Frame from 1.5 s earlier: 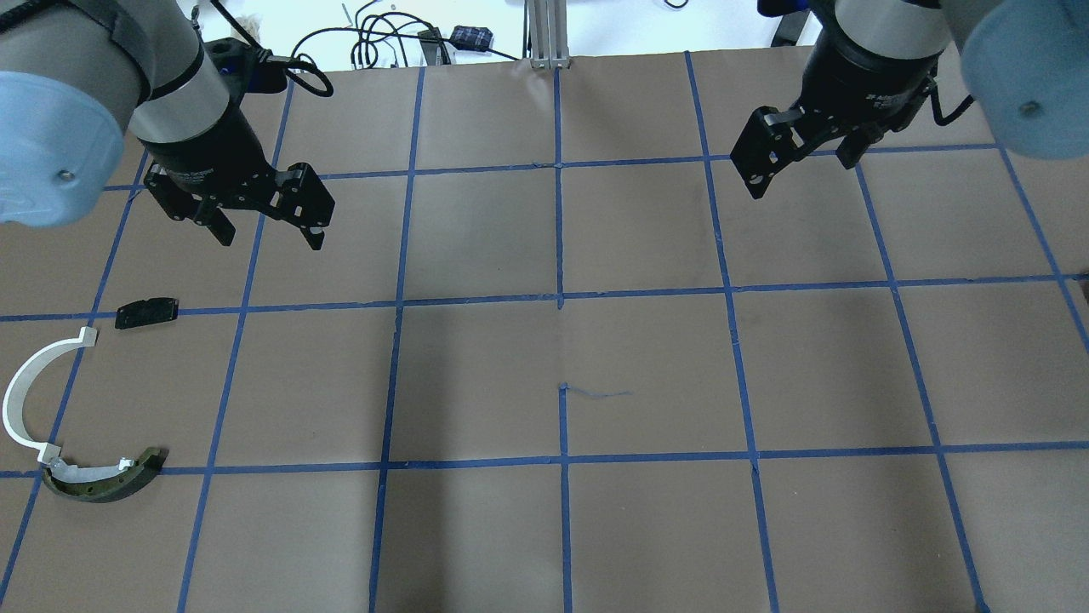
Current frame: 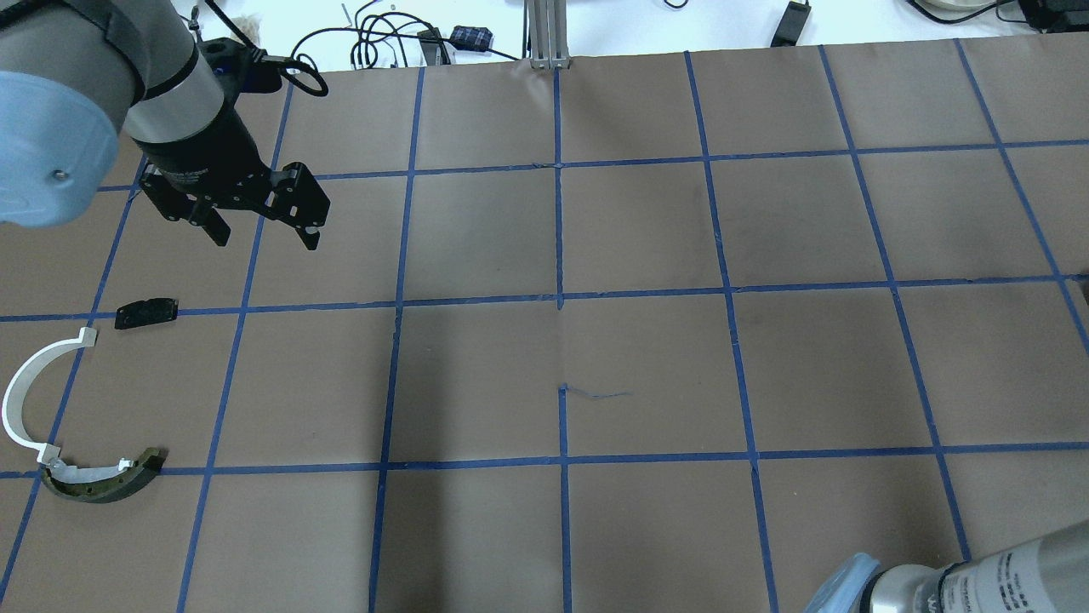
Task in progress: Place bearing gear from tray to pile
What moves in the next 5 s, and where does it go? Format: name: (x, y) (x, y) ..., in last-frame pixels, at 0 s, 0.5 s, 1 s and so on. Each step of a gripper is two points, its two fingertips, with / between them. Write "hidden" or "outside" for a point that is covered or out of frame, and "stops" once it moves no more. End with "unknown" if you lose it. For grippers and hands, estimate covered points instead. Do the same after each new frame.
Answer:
small black bearing gear: hidden hidden hidden hidden hidden hidden hidden hidden hidden (594, 293) (541, 336)
robot's right gripper: outside outside outside outside outside outside outside (1079, 236)/(1084, 222) (809, 239)/(823, 229) (597, 294)/(614, 291) (538, 345)/(554, 344)

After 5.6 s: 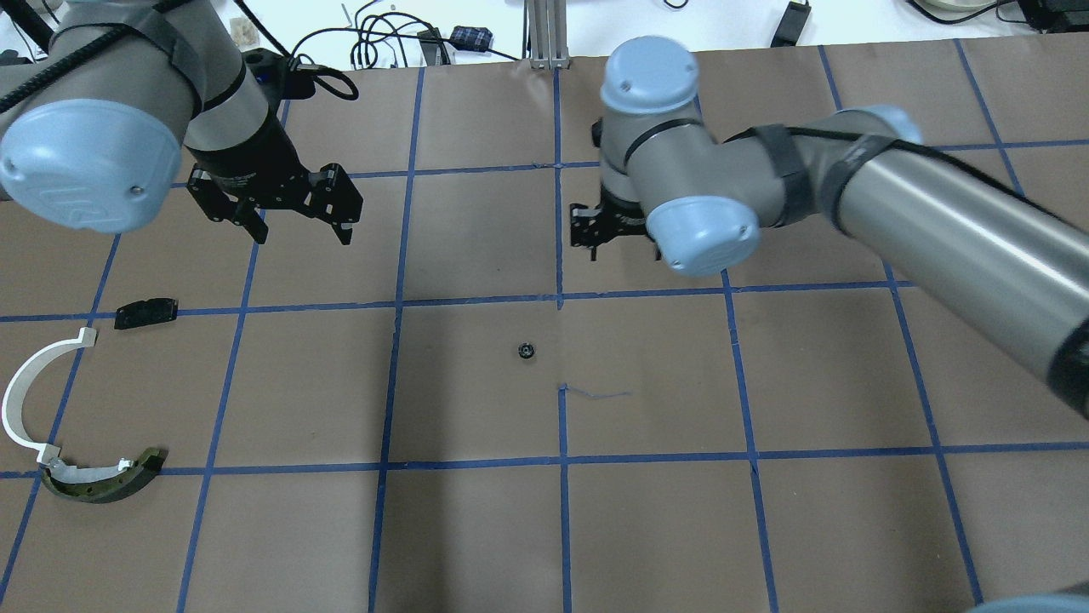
small black bearing gear: (526, 351) (526, 351) (526, 351) (526, 351) (526, 351) (523, 349) (515, 345) (507, 341) (464, 308) (308, 273) (153, 311)
small black bearing gear: hidden hidden hidden hidden hidden hidden hidden hidden hidden (995, 254) (788, 271)
robot's left gripper: (274, 239)/(351, 239) (385, 259)/(457, 258) (456, 294)/(521, 292) (483, 322)/(544, 322) (492, 334)/(552, 336) (498, 342)/(545, 344) (507, 353)/(531, 354) (506, 352)/(522, 353) (462, 312)/(478, 312) (306, 271)/(322, 271) (147, 320)/(164, 318)
robot's right gripper: (610, 257)/(670, 256) (899, 216)/(979, 216) outside outside outside outside outside outside outside (1008, 248)/(1026, 247) (781, 271)/(799, 273)

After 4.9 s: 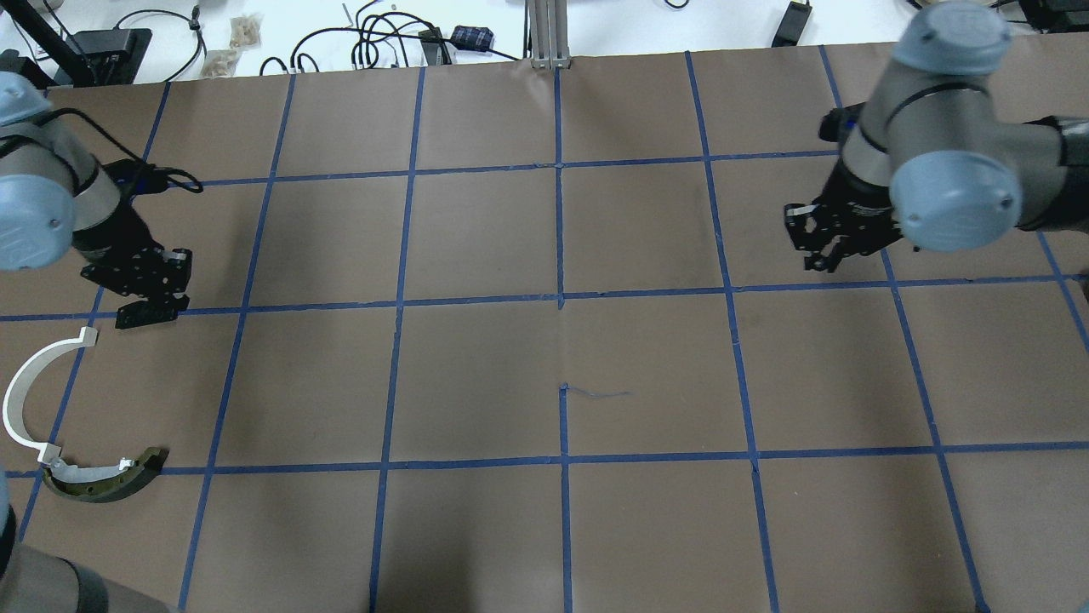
small black bearing gear: (167, 301) (88, 358) (98, 375) (107, 376) (114, 378) (114, 378) (114, 378) (114, 378) hidden hidden hidden
small black bearing gear: (820, 262) (617, 322) (516, 368) (517, 362) stops
robot's left gripper: (169, 309)/(185, 308) (84, 367)/(99, 364) (97, 382)/(111, 379) (104, 382)/(119, 379) (81, 373)/(136, 358) (146, 277)/(209, 269) (288, 239)/(351, 233) (410, 268)/(473, 263) (472, 321)/(534, 316) (485, 352)/(545, 348) (493, 357)/(540, 353)
robot's right gripper: (817, 265)/(835, 266) (607, 333)/(623, 337) (526, 373)/(542, 377) (524, 369)/(540, 372) (541, 306)/(586, 316) (648, 237)/(717, 241) (703, 165)/(789, 163) (758, 162)/(849, 157) (754, 186)/(845, 177) (759, 231)/(851, 222) (775, 217)/(870, 201)

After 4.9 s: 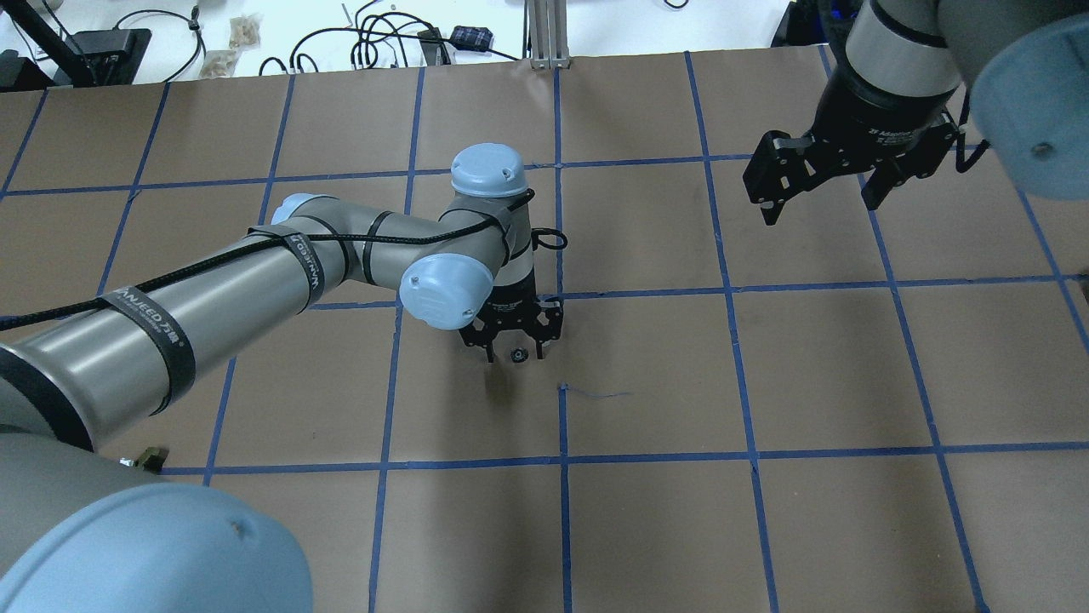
small black bearing gear: (519, 354) (515, 350) (489, 326) (355, 271) (197, 285) (125, 333) (121, 362) (123, 370) stops
robot's left gripper: (489, 357)/(543, 353) (509, 356)/(525, 354) (488, 327)/(503, 324) (357, 261)/(373, 258) (182, 277)/(199, 276) (109, 347)/(124, 346) (116, 367)/(131, 365) (117, 374)/(132, 372) (114, 376)/(129, 375) (107, 374)/(139, 370) (95, 342)/(154, 338)

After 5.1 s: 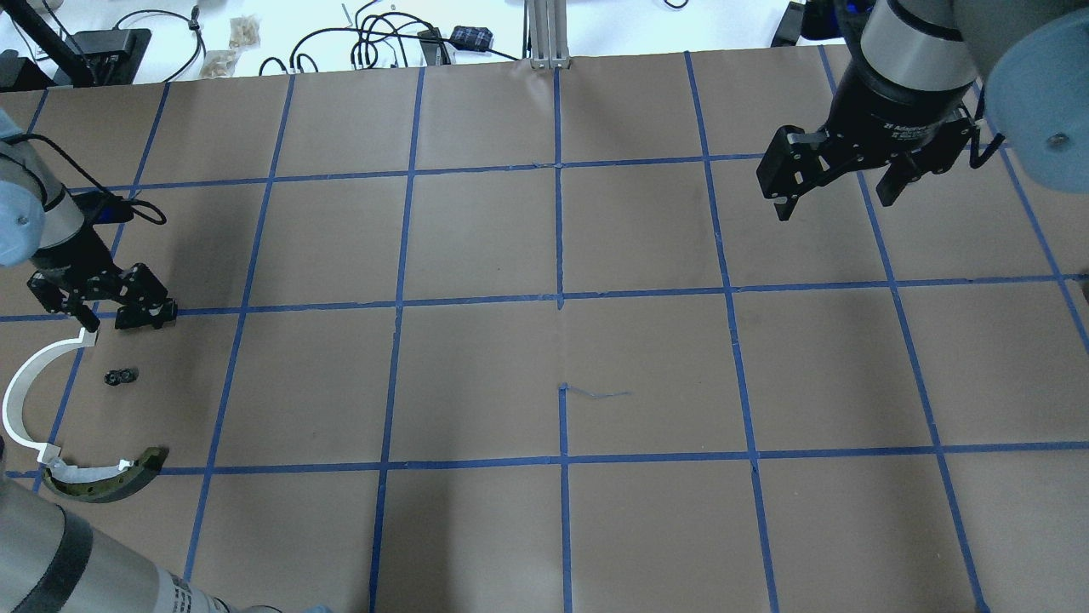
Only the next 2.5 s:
robot's left gripper: (100, 332)/(161, 327) (160, 239)/(224, 238) (210, 197)/(287, 196) (251, 206)/(332, 204) (251, 222)/(333, 219) (235, 234)/(319, 233)
robot's right gripper: (787, 213)/(882, 198) (787, 211)/(883, 196) (788, 211)/(884, 197) (788, 211)/(884, 196) (784, 204)/(880, 191) (772, 195)/(867, 185)

